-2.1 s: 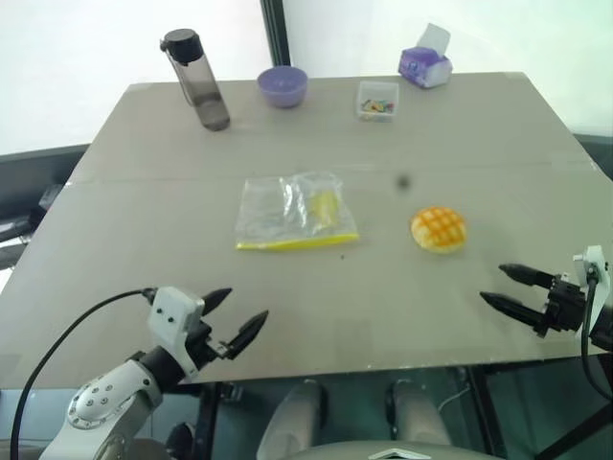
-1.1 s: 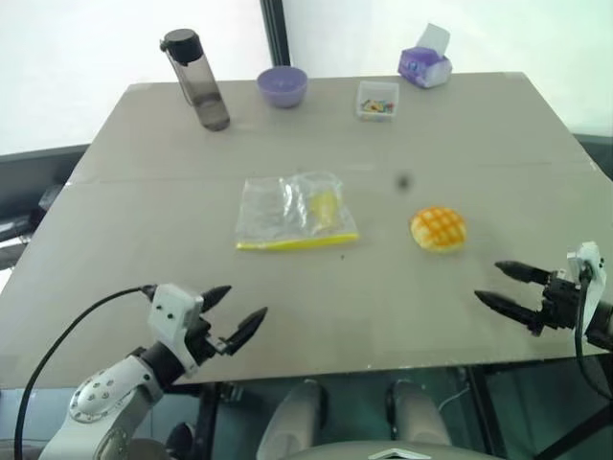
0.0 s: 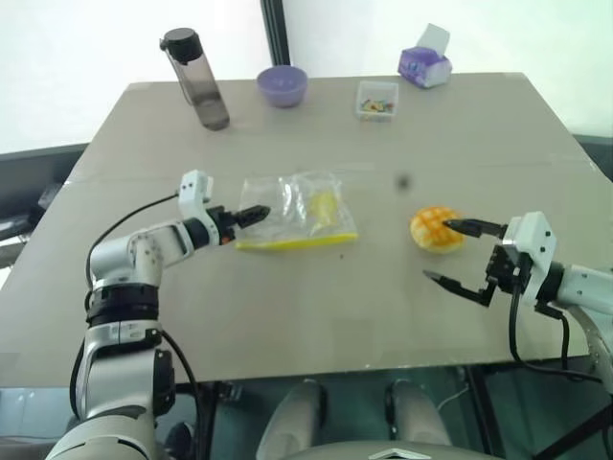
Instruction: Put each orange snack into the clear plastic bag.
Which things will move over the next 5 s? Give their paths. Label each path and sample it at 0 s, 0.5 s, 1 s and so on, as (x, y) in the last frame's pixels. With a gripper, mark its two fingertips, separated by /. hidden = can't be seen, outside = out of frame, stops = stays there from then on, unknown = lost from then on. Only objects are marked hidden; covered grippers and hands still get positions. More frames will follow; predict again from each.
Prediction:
clear plastic bag with yellow zipper: (295, 212) (305, 214) (313, 227) (316, 240) (310, 241) (315, 228) (338, 191) (339, 180) (343, 174) stops
round orange crosshatched bun: (439, 230) (439, 230) (437, 229) (435, 228) (434, 228) (430, 225) (427, 226) hidden hidden (426, 224) (426, 224)
left gripper: (262, 213)/(270, 209) (260, 227)/(263, 224) (282, 254)/(285, 252) (297, 272)/(301, 270) (302, 271)/(306, 270) (294, 255)/(297, 253) (306, 218)/(314, 221) (309, 197)/(328, 216) (307, 183)/(331, 210) (318, 182)/(336, 200) (324, 183)/(336, 196)
right gripper: (443, 222)/(422, 271) (438, 228)/(418, 277) (400, 215)/(386, 261) (364, 201)/(357, 244) (355, 201)/(354, 232) (356, 197)/(359, 201) (379, 173)/(377, 177) (366, 168)/(364, 172) (353, 165)/(351, 169) (348, 168)/(346, 171) (347, 167)/(345, 171)

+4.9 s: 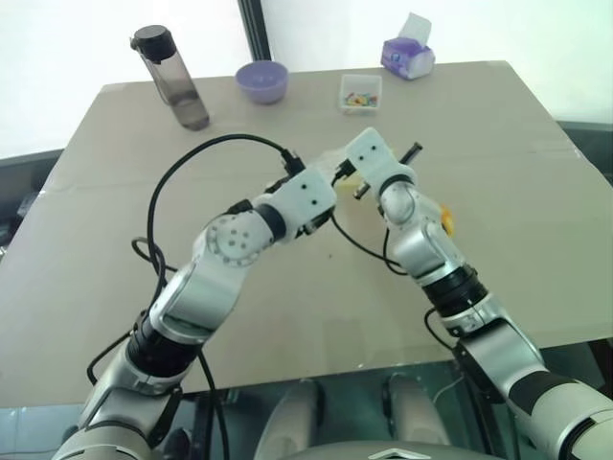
clear plastic bag with yellow zipper: (346, 174) (346, 174) (340, 164) (333, 151) (353, 166) (356, 179) (356, 179) (353, 178) (347, 173) (351, 172) (350, 177)
left gripper: (323, 182)/(337, 197) (328, 187)/(333, 192) (316, 192)/(319, 195) (306, 191)/(311, 200) (306, 173)/(321, 198) (319, 181)/(333, 204) (324, 181)/(337, 199) (330, 190)/(333, 193) (326, 191)/(329, 194) (318, 188)/(321, 191) (324, 195)/(327, 197)
right gripper: (347, 167)/(345, 171) (348, 168)/(346, 171) (352, 169)/(350, 173) (358, 168)/(356, 172) (377, 161)/(374, 164) (372, 169)/(369, 172) (366, 169)/(363, 172) (363, 170)/(360, 172) (376, 174)/(354, 187) (409, 178)/(393, 185) (379, 181)/(369, 184)

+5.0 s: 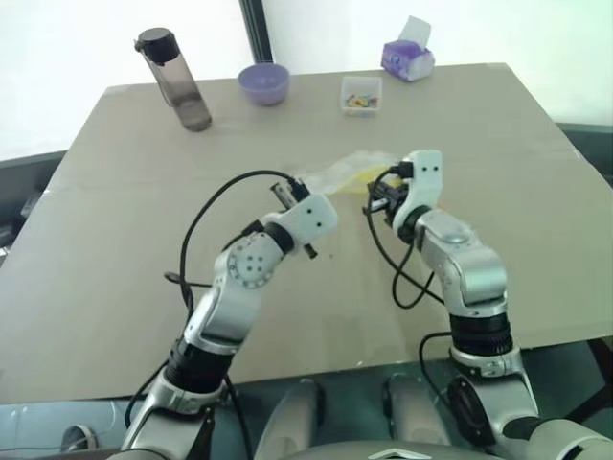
clear plastic bag with yellow zipper: (350, 177) (344, 180) (348, 177) (350, 176) (350, 177) (351, 178) (351, 180) (354, 190) (352, 196) (366, 197) (363, 195)
round orange crosshatched bun: (426, 224) (426, 224) (426, 224) (426, 224) (420, 222) (411, 217) (401, 212) (399, 211) (372, 197) (377, 204) (374, 202)
left gripper: (324, 195)/(327, 197) (326, 202)/(329, 205) (325, 199)/(328, 202) (324, 198)/(327, 201) (324, 199)/(327, 202) (326, 201)/(329, 204) (327, 203)/(330, 206) (344, 219)/(347, 222) (356, 230)/(359, 233) (355, 227)/(358, 230) (343, 213)/(346, 216)
right gripper: (379, 181)/(369, 184) (379, 168)/(362, 198) (420, 174)/(389, 206) (442, 212)/(412, 229) (432, 237)/(419, 237) (421, 231)/(413, 230) (411, 226)/(407, 223) (410, 224)/(407, 220) (379, 210)/(376, 205) (383, 205)/(372, 207) (439, 217)/(419, 230)

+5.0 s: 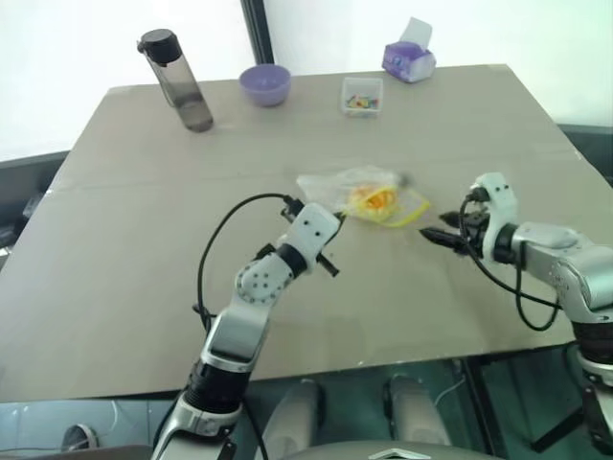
clear plastic bag with yellow zipper: (363, 195) (365, 195) (364, 195) (382, 185) (383, 186) (384, 187) (385, 188) (386, 188) (386, 188) (384, 190) (380, 190)
round orange crosshatched bun: (374, 202) (376, 201) (376, 200) (397, 193) stops
left gripper: (343, 213)/(346, 216) (342, 212)/(345, 215) (337, 212)/(340, 215) (337, 168)/(340, 171) (341, 171)/(343, 174) (344, 173)/(346, 177) (345, 171)/(347, 174) (346, 171)/(348, 174) (347, 171)/(349, 175) (342, 175)/(344, 179) (340, 174)/(342, 178)
right gripper: (439, 217)/(419, 230) (432, 182)/(421, 212) (425, 193)/(422, 197) (460, 141)/(450, 158) (399, 141)/(395, 176) (359, 147)/(358, 183) (355, 162)/(355, 172) (356, 165)/(356, 172) (360, 168)/(360, 173) (380, 172)/(380, 176) (442, 158)/(441, 164)

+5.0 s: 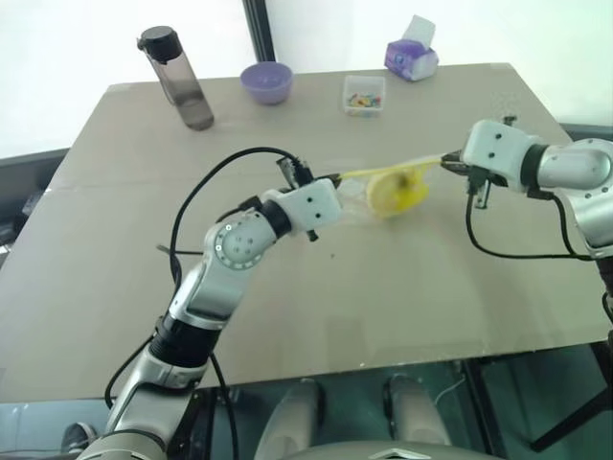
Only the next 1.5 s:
clear plastic bag with yellow zipper: (380, 190) (379, 173) (373, 198) (369, 237)
round orange crosshatched bun: (394, 194) (389, 185) (377, 203) (375, 231)
left gripper: (340, 174)/(342, 178) (334, 140)/(336, 144) (321, 179)/(329, 191) (307, 246)/(325, 268)
right gripper: (442, 158)/(441, 164) (444, 108)/(443, 116) (455, 157)/(448, 172) (469, 219)/(455, 244)

